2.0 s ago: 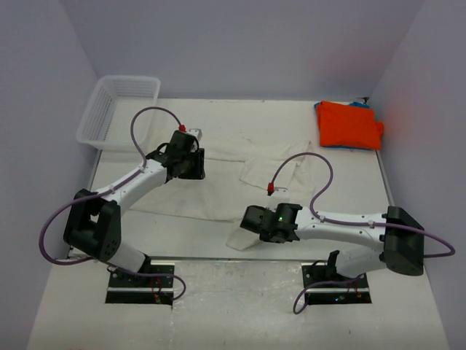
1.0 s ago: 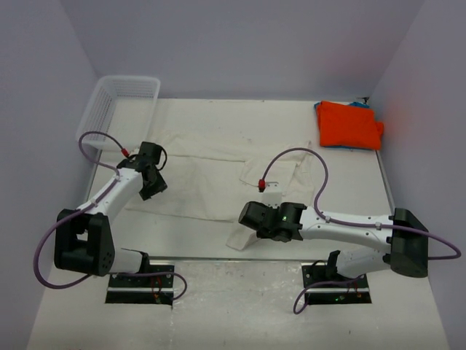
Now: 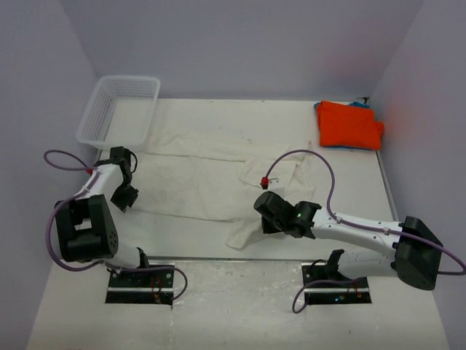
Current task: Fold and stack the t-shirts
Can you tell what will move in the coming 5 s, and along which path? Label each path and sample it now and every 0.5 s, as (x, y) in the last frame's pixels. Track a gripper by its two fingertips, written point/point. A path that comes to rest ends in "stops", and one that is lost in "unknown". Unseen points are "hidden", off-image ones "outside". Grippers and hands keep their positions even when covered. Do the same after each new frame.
white t-shirt: (226, 182) (226, 182) (226, 182) (227, 183) (228, 184) (227, 184) (225, 183) (224, 180) (225, 175) (227, 173) (228, 171)
robot's left gripper: (124, 211)/(128, 207) (125, 211)/(131, 206) (130, 208)/(130, 208) (138, 202)/(138, 202) (144, 204)/(144, 204) (135, 204)/(135, 204) (126, 201)/(126, 201) (126, 202)/(126, 202) (122, 196)/(122, 196) (121, 185)/(121, 185) (136, 166)/(136, 166)
robot's right gripper: (264, 224)/(264, 224) (263, 224)/(263, 224) (267, 225)/(267, 225) (282, 222)/(282, 222) (300, 231)/(300, 231) (300, 229)/(300, 229) (302, 224)/(302, 224) (309, 211)/(309, 211) (304, 188)/(304, 188) (306, 174)/(306, 174) (310, 170)/(310, 170)

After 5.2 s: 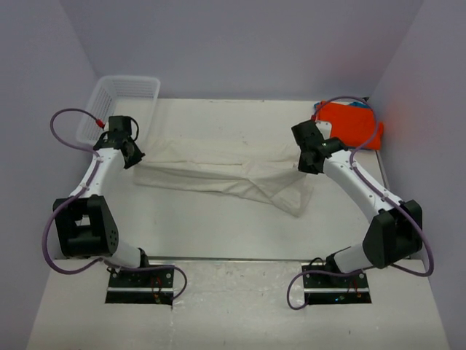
robot's left gripper: (136, 162)/(136, 162) (136, 157)/(136, 157) (139, 154)/(139, 154) (131, 158)/(151, 147) (150, 145)/(173, 136) (159, 155)/(182, 148) (168, 153)/(191, 147) stops
robot's right gripper: (311, 169)/(311, 169) (303, 163)/(303, 163) (298, 155)/(298, 155) (297, 154)/(297, 154) (295, 150)/(295, 150) (277, 129)/(294, 131) (268, 169)/(279, 170) (260, 180)/(272, 181) (261, 183)/(269, 184) (261, 183)/(264, 183) (261, 177)/(261, 177)

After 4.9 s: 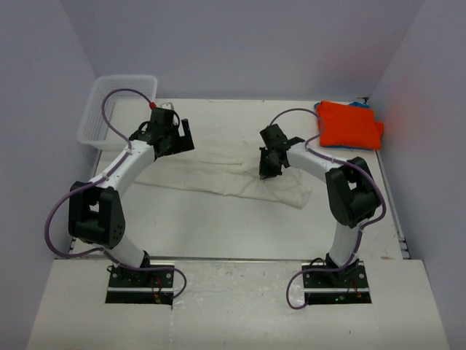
white t-shirt: (229, 169) (229, 169) (229, 169) (229, 169) (228, 169) (227, 169) (224, 175) (224, 184) (230, 190) stops
robot's left gripper: (169, 152)/(192, 146) (169, 153)/(192, 148) (172, 155)/(193, 150) (188, 141)/(188, 141) (190, 148)/(190, 148) (190, 157)/(190, 157) (187, 171)/(187, 171) (199, 194)/(199, 194) (214, 205)/(214, 205) (227, 187)/(227, 187) (267, 144)/(267, 144)
robot's right gripper: (261, 178)/(261, 178) (247, 147)/(250, 148) (258, 161)/(277, 161) (274, 178)/(274, 178) (272, 186)/(272, 186) (269, 185)/(269, 185) (265, 178)/(265, 178) (263, 172)/(263, 172) (257, 162)/(258, 162) (252, 128)/(252, 128) (300, 132)/(300, 132)

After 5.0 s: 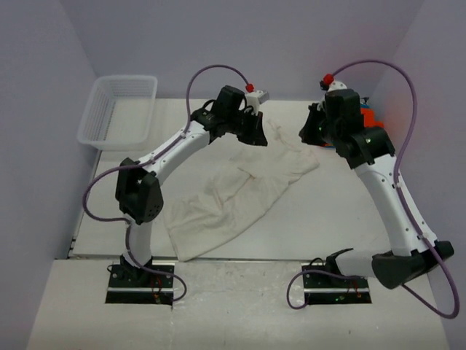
white t-shirt: (233, 191) (233, 191) (232, 190) (217, 179) (205, 173) (205, 173) (205, 173) (209, 174) (215, 174) (218, 174) (223, 173)
robot's left gripper: (267, 144)/(267, 144) (269, 163)/(269, 163) (255, 156)/(255, 156) (232, 139)/(232, 139) (212, 130)/(212, 130) stops
robot's right gripper: (300, 132)/(300, 132) (298, 185)/(298, 185) (295, 188)/(295, 188) (268, 197)/(268, 197) (214, 201)/(214, 201) (204, 223)/(204, 223) (208, 234)/(208, 234) (216, 237)/(216, 237) (233, 232)/(233, 232) (239, 231)/(239, 231) (246, 226)/(246, 226)

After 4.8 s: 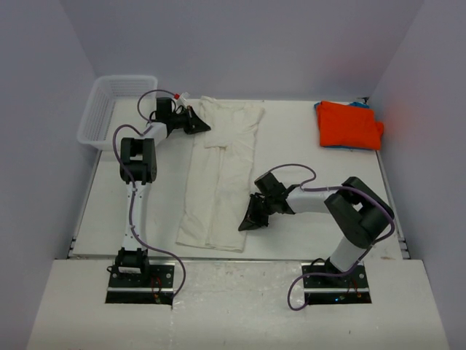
white t-shirt: (221, 174) (226, 171) (224, 175) (228, 178) (232, 179) (232, 179) (231, 179) (229, 178) stops
robot's left gripper: (211, 129)/(211, 129) (212, 130)/(212, 130) (213, 130)/(213, 130) (220, 133)/(220, 133) (222, 130)/(223, 130) (236, 120)/(236, 120) (248, 143)/(248, 143) (240, 139)/(240, 139) (234, 135)/(234, 135) (234, 133)/(234, 133) (227, 100)/(239, 99)
robot's right gripper: (242, 230)/(242, 230) (254, 219)/(254, 219) (247, 231)/(247, 231) (248, 237)/(248, 237) (258, 229)/(260, 230) (256, 224)/(256, 224) (243, 248)/(243, 248) (240, 250)/(240, 250) (245, 245)/(245, 245) (250, 236)/(251, 236) (247, 222)/(265, 220)

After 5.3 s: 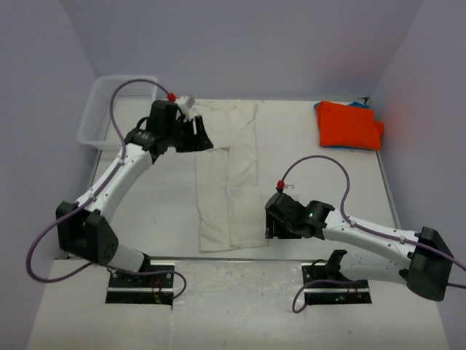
robot's left gripper: (199, 147)/(213, 145) (185, 203)/(197, 201) (185, 210)/(197, 208) (184, 217)/(196, 216) (187, 237)/(198, 235) (193, 242)/(202, 239) (198, 247)/(207, 245) (203, 247)/(206, 246) (203, 248)/(203, 248) (200, 246)/(200, 246) (199, 247)/(199, 247)
robot's right gripper: (266, 233)/(283, 233) (259, 238)/(270, 240) (259, 239)/(266, 242) (264, 242)/(264, 242) (263, 241)/(263, 241) (264, 241)/(264, 241) (266, 242)/(266, 242) (266, 242)/(266, 242) (266, 242)/(266, 242) (269, 244)/(269, 244) (270, 244)/(270, 244)

